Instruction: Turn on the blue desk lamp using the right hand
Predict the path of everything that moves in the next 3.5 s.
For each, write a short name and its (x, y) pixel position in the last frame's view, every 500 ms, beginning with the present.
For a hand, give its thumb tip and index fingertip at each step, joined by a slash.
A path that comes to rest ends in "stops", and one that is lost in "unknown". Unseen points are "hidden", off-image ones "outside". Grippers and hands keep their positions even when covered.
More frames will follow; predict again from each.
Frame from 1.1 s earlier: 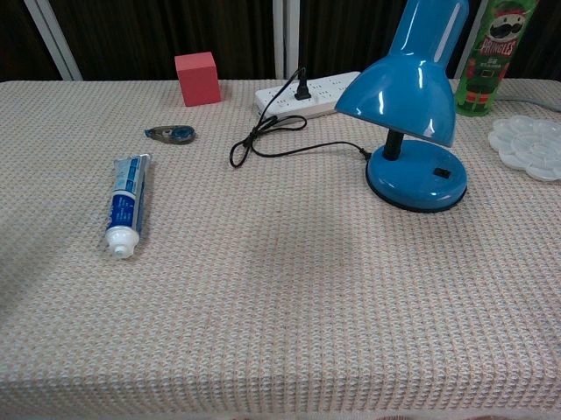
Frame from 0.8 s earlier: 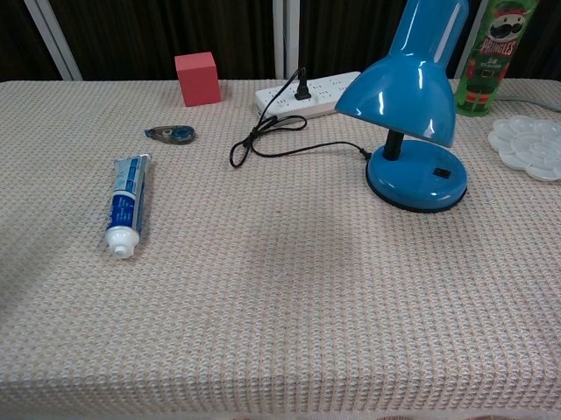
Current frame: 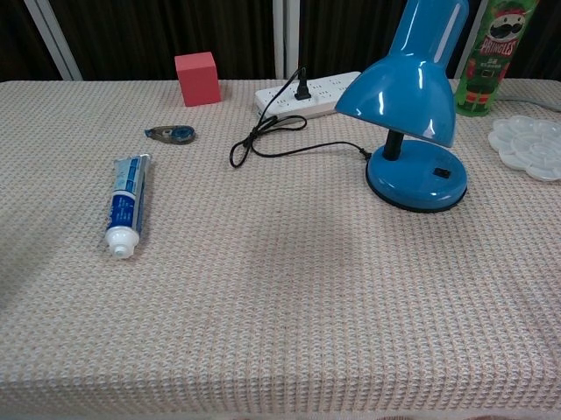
right robot hand: outside (559, 186)/(558, 123) (522, 208)/(476, 155) (490, 219)/(445, 171) (491, 225)/(444, 172) (492, 228)/(444, 174) (493, 228)/(445, 175) outside

